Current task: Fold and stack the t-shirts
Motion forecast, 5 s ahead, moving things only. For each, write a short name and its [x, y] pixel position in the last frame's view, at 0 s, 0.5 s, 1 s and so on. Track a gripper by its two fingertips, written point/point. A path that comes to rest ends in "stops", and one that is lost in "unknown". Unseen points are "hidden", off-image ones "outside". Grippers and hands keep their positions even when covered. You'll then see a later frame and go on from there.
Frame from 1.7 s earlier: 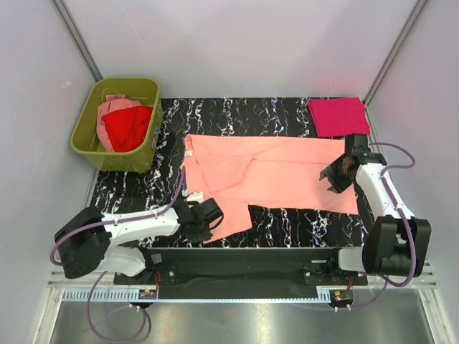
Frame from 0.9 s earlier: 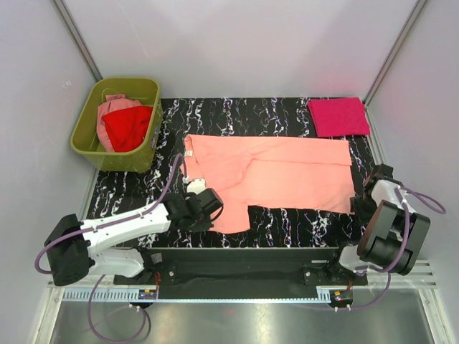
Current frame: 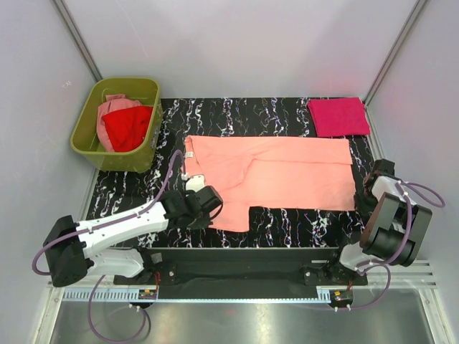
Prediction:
salmon pink t-shirt: [263, 176] [266, 173] [267, 169] [268, 164] [268, 162] [268, 161] stops
robot's left gripper: [205, 222]/[205, 222] [197, 200]/[197, 200] [191, 179]/[191, 179] [196, 157]/[196, 157] [195, 153]/[195, 153] [194, 151]/[194, 151] [194, 151]/[194, 151] [195, 146]/[195, 146] [194, 147]/[194, 147] [195, 144]/[195, 144] [202, 132]/[202, 132]
robot's right gripper: [357, 209]/[358, 210] [360, 207]/[360, 207] [363, 193]/[363, 193] [356, 179]/[356, 179] [351, 168]/[351, 168] [351, 165]/[351, 165] [349, 166]/[349, 166] [349, 165]/[349, 165] [345, 157]/[349, 163] [344, 164]/[344, 164] [340, 156]/[342, 158]

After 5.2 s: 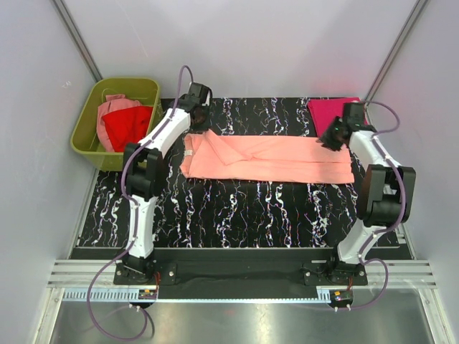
salmon pink t-shirt: [267, 158] [267, 158] [267, 158] [268, 159] [268, 159] [268, 159] [268, 150] stops
robot's left gripper: [203, 129]/[205, 129] [187, 140]/[197, 139] [197, 170]/[205, 169] [186, 176]/[195, 174] [184, 171]/[194, 169] [202, 162]/[211, 160] [206, 141]/[216, 138] [237, 121]/[248, 119] [253, 153]/[255, 152] [288, 157]/[288, 157] [287, 168]/[287, 168]
robot's right gripper: [318, 141]/[322, 145] [291, 132]/[296, 134] [315, 161]/[317, 163] [330, 170]/[332, 172] [333, 171]/[336, 175] [332, 152]/[341, 162] [311, 139]/[324, 151] [317, 126]/[331, 137] [327, 121]/[343, 133] stops

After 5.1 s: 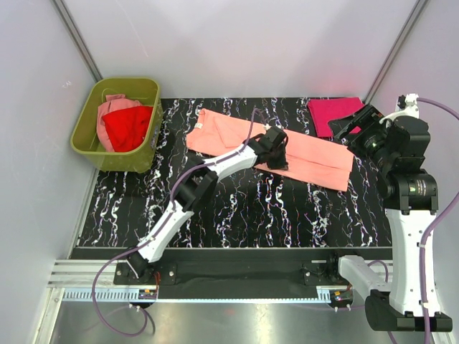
salmon pink t-shirt: [269, 149] [260, 167] [255, 177] [257, 176] [256, 169] [252, 164] stops
robot's left gripper: [287, 168]/[287, 168] [264, 188]/[264, 188] [233, 187]/[235, 187] [209, 163]/[210, 163] [215, 148]/[216, 148] [226, 150]/[229, 150] [266, 220]/[266, 220] [267, 227]/[267, 227] [255, 237]/[255, 237] [250, 231]/[250, 231] [263, 221]/[263, 221]
robot's right gripper: [330, 122]/[346, 134] [324, 120]/[341, 132] [316, 133]/[332, 143] [307, 146]/[319, 154] [306, 140]/[317, 148] [306, 138]/[317, 146] [315, 139]/[321, 143] [316, 140]/[321, 144] [313, 143]/[321, 148] [313, 171]/[313, 171] [313, 200]/[313, 200]

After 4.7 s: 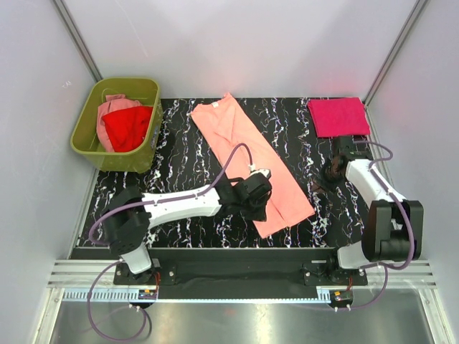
salmon pink t-shirt: [252, 164] [252, 164] [252, 164] [252, 164] [252, 164] [252, 164] [250, 170] [240, 178] [240, 177] [240, 174] [240, 167]
robot's left gripper: [265, 218]/[265, 218] [261, 223]/[261, 223] [256, 225]/[256, 225] [256, 225]/[256, 225] [262, 219]/[262, 219] [260, 220]/[260, 220] [252, 226]/[252, 226] [218, 225]/[219, 225] [213, 156]/[215, 156] [210, 147]/[212, 146] [205, 153]/[212, 151]
robot's right gripper: [312, 190]/[312, 190] [315, 204]/[315, 204] [312, 200]/[312, 200] [312, 210]/[312, 210] [313, 190]/[315, 191] [311, 178]/[316, 182] [309, 175]/[316, 179] [295, 177]/[302, 181] [282, 176]/[289, 180] [281, 175]/[288, 178] [274, 199]/[283, 204]

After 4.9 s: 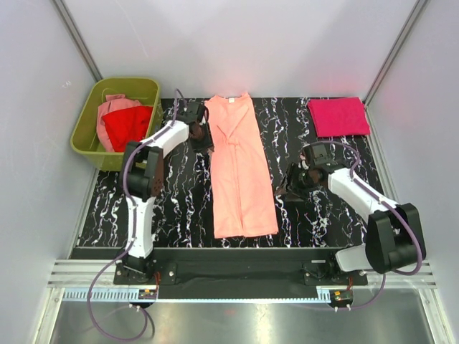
salmon pink t-shirt: [240, 167] [240, 167] [240, 167] [240, 167] [239, 168] [238, 168] [238, 169] [238, 170] [238, 173] [236, 159] [235, 149]
robot's left gripper: [207, 152]/[213, 150] [204, 185]/[215, 184] [203, 221]/[215, 220] [210, 231]/[219, 230] [214, 233]/[214, 233] [204, 231]/[213, 230] [206, 235]/[214, 233] [212, 235]/[212, 235] [213, 237]/[213, 237] [210, 198]/[210, 198] [207, 160]/[207, 160]
robot's right gripper: [276, 194]/[285, 199] [270, 221]/[280, 226] [272, 225]/[280, 229] [274, 227]/[277, 229] [274, 228]/[274, 228] [273, 229]/[273, 229] [272, 231]/[272, 231] [272, 232]/[272, 232] [270, 234]/[270, 234] [258, 199]/[258, 199] [264, 161]/[264, 161]

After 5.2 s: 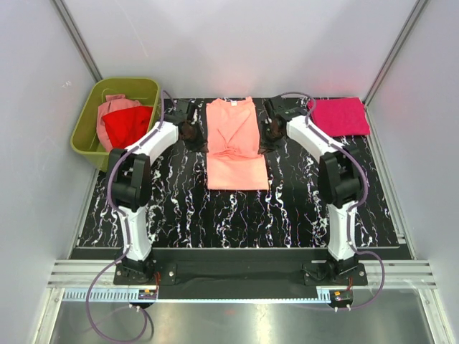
robot's left gripper: [207, 150]/[207, 150] [205, 144]/[206, 144] [196, 141]/[202, 139] [210, 150]/[211, 149] [211, 142]/[212, 141] [205, 142]/[209, 141] [195, 149]/[205, 147] [204, 178]/[213, 175] [208, 178]/[209, 178] [203, 183]/[209, 181] [195, 177]/[202, 174]
robot's right gripper: [261, 153]/[261, 153] [260, 143]/[260, 143] [256, 137]/[263, 139] [261, 144]/[261, 144] [258, 141]/[258, 141] [259, 137]/[261, 137] [262, 156]/[270, 158] [262, 172]/[270, 174] [268, 178]/[270, 178] stops

